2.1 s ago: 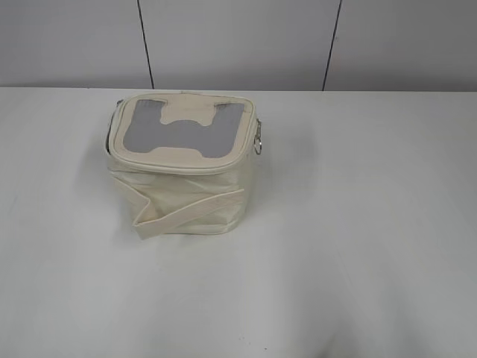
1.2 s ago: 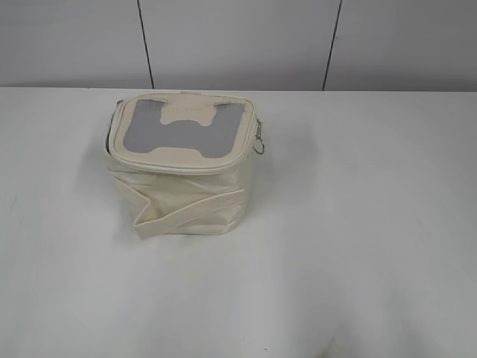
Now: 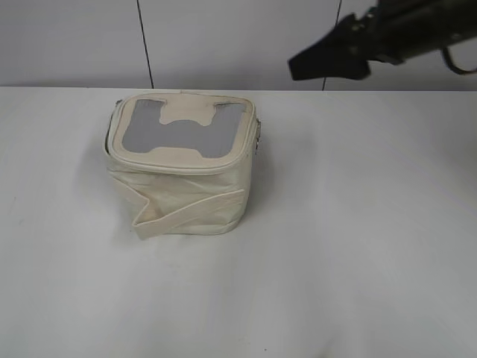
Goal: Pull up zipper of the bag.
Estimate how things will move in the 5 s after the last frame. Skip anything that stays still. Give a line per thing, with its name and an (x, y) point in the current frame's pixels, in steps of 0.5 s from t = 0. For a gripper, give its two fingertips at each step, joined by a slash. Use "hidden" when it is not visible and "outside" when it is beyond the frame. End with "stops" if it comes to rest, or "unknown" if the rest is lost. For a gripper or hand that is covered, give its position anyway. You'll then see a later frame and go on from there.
metal ring zipper pull: (116, 111) (116, 111) (116, 111) (112, 113) (109, 114) (110, 113) (113, 110) (110, 112) (102, 128) (120, 181) (177, 186)
robot's left gripper: outside outside outside outside/(2, 52) (57, 89)/(66, 95) (90, 109)/(98, 126) (112, 109)/(117, 123) (107, 128)/(107, 128) (86, 135)/(86, 135) (111, 204)/(111, 204) (165, 196)/(168, 202)
robot's right gripper: (287, 71)/(309, 61) (177, 54)/(196, 47) (147, 108)/(161, 101) (153, 104)/(155, 103) (154, 104)/(156, 103) (154, 103)/(156, 103) (155, 103)/(157, 102) (155, 103)/(156, 102) (154, 101)/(156, 101) (154, 101)/(156, 101) (158, 95)/(172, 95)

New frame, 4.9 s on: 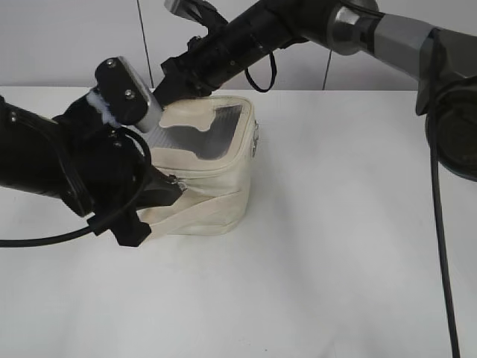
cream fabric bag: (180, 163) (180, 163) (180, 163) (180, 163) (184, 162) (191, 160) (194, 160) stops
metal ring zipper pull: (177, 183) (178, 194) (175, 193) (175, 192) (179, 190) (196, 184) (204, 181) (204, 181) (204, 180) (206, 179) (202, 180)
metal ring zipper pull: (255, 139) (256, 139) (256, 139) (256, 139) (257, 140) (262, 137) (264, 134) (265, 134) (271, 132) (248, 163) (230, 178)
robot's left gripper: (180, 196)/(180, 196) (78, 118)/(93, 127) (186, 53)/(194, 59) (215, 84)/(220, 94) (224, 106)/(225, 108) (228, 99)/(229, 100) (228, 98)/(229, 99) (228, 98)/(229, 99) (228, 99)/(229, 99) (230, 97)/(231, 97) (234, 95)/(236, 95)
robot's right gripper: (156, 101)/(160, 101) (223, 68)/(243, 72) (298, 108)/(316, 111) (288, 125)/(307, 123) (287, 137)/(306, 135) (286, 142)/(307, 138) (259, 149)/(280, 143) (249, 140)/(266, 135) (271, 148)/(271, 148) (270, 175)/(270, 175) (173, 197)/(174, 197)

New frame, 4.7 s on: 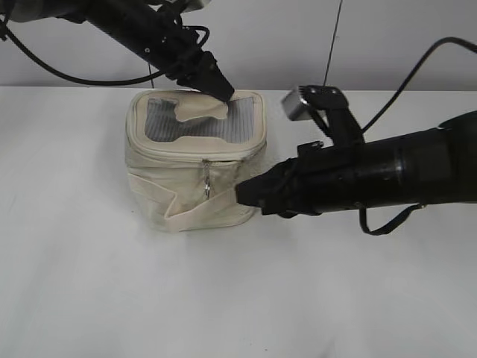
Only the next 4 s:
metal ring zipper pull: (206, 179) (199, 181) (192, 183) stops
metal ring zipper pull: (240, 175) (224, 179) (208, 184) stops
robot's left gripper: (231, 96)/(232, 96) (235, 96)/(237, 96) (205, 63)/(214, 62) (94, 40)/(108, 40) outside stops
robot's right gripper: (237, 195)/(237, 195) (176, 206)/(178, 205) (239, 235)/(276, 224) (419, 223)/(468, 203) outside stops

